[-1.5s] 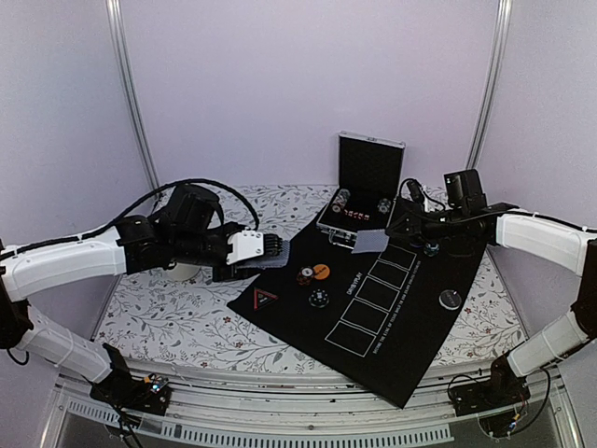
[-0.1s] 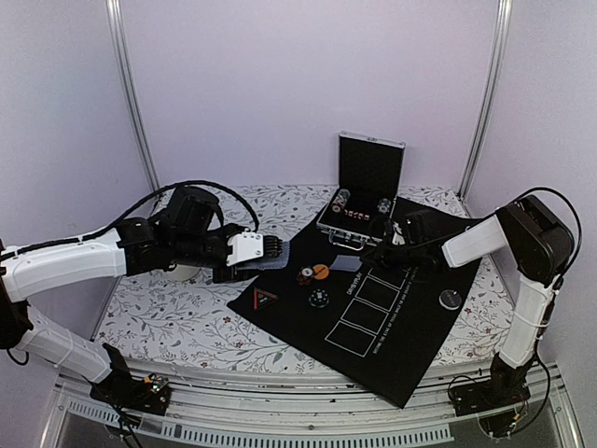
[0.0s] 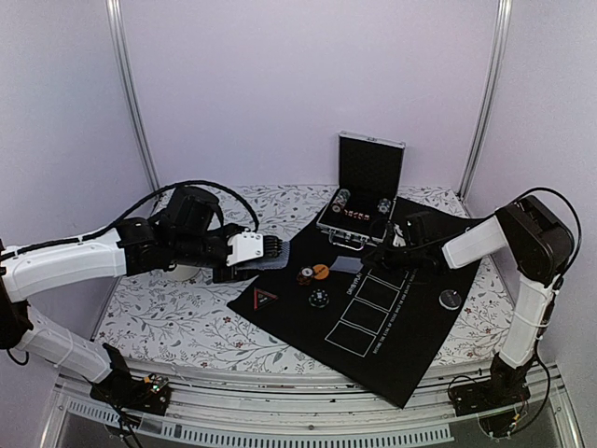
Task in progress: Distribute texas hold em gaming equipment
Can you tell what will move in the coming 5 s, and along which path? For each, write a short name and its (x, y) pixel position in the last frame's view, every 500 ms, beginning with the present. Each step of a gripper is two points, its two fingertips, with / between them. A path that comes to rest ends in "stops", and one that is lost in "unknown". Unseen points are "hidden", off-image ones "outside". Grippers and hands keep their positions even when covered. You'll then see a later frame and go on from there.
blue-backed playing card: (264, 255) (264, 256) (263, 256) (263, 257) (263, 257) (263, 257) (262, 258) (263, 258) (265, 259) (270, 256) (287, 237)
robot's right gripper: (362, 260)/(363, 261) (361, 262)/(370, 270) (319, 230)/(338, 232) (300, 242)/(306, 242) (288, 243)/(291, 243) (285, 248)/(288, 249) (279, 244)/(282, 245) (281, 250)/(284, 251) (284, 252)/(284, 253) (289, 244)/(289, 244) (302, 225)/(303, 225)

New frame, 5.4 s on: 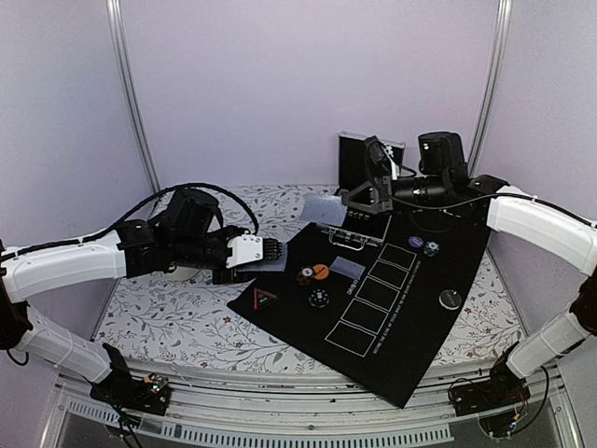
blue-backed playing card: (324, 210) (450, 206) (453, 236) (450, 241) (449, 243) (449, 243) hidden (449, 243) stops
robot's right gripper: (344, 200)/(344, 200) (461, 202)/(461, 203) (464, 236)/(464, 237) (461, 236)/(469, 244) (415, 187)/(439, 197) (304, 227)/(318, 226) (276, 248)/(292, 249) (276, 256)/(289, 257) (279, 255)/(289, 255) (278, 248)/(287, 248) (283, 248)/(293, 249)

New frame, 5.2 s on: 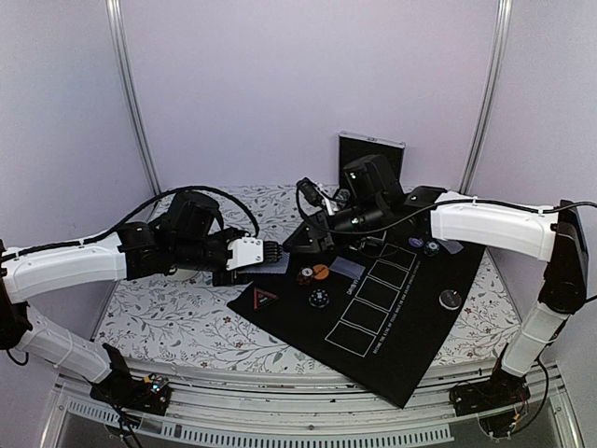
blue-backed playing card: (264, 259) (265, 258) (268, 257) (271, 254) (275, 252) (286, 247) (295, 244) (289, 247) (279, 253) (276, 256) (275, 257)
robot's right gripper: (284, 248)/(291, 249) (286, 250)/(286, 250) (290, 244)/(291, 244) (290, 240)/(291, 240) (297, 239)/(297, 239) (309, 229)/(310, 229) (314, 220)/(315, 221) (306, 227)/(306, 227) (298, 233)/(299, 233) (295, 241)/(298, 243) (292, 248)/(294, 249)

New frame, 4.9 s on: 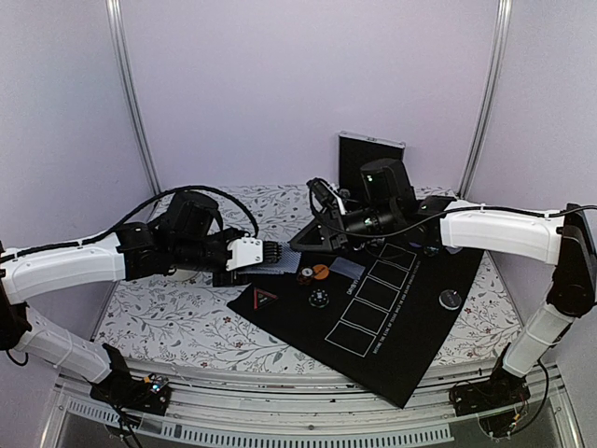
blue-backed playing card: (275, 257) (275, 257) (314, 244) (354, 235) (346, 256) stops
robot's right gripper: (291, 246)/(296, 249) (294, 249)/(294, 249) (335, 202)/(336, 202) (367, 231)/(367, 231) (357, 252)/(358, 252) (357, 251)/(361, 253) (352, 235)/(375, 240) (291, 247)/(304, 248) (273, 253)/(287, 253) (277, 261)/(290, 260) (282, 260)/(293, 259)

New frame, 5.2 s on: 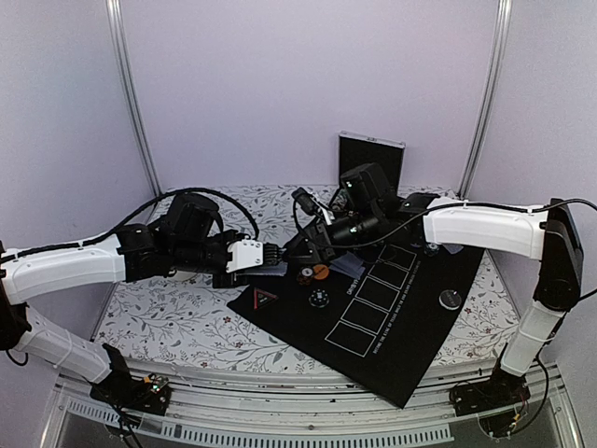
blue-backed playing card: (263, 261) (264, 261) (266, 260) (271, 260) (275, 253) (279, 241) (331, 201) (427, 203) (456, 227) (452, 237) (451, 239)
robot's right gripper: (284, 258)/(292, 257) (280, 255)/(293, 253) (281, 257)/(292, 256) (285, 254)/(291, 253) (291, 251)/(291, 251) (295, 230)/(295, 230) (332, 200)/(333, 200) (458, 201)/(459, 202) (468, 231)/(468, 232) (464, 234)/(464, 234) (463, 222)/(480, 235)

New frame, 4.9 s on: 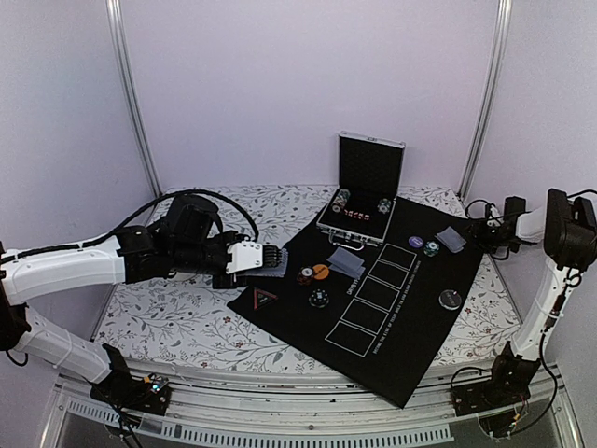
blue-backed playing card: (262, 262) (262, 262) (262, 262) (263, 263) (264, 263) (268, 261) (273, 259) (277, 258) (282, 255) (299, 234) (344, 207)
robot's right gripper: (462, 231)/(471, 239) (421, 172)/(448, 178) (309, 216)/(326, 212) (274, 260)/(290, 260) (275, 265)/(288, 265) (280, 263)/(290, 263) (285, 260)/(286, 260) (292, 257)/(292, 257) (294, 254)/(295, 254) (305, 236)/(306, 236) (357, 199)/(358, 199)

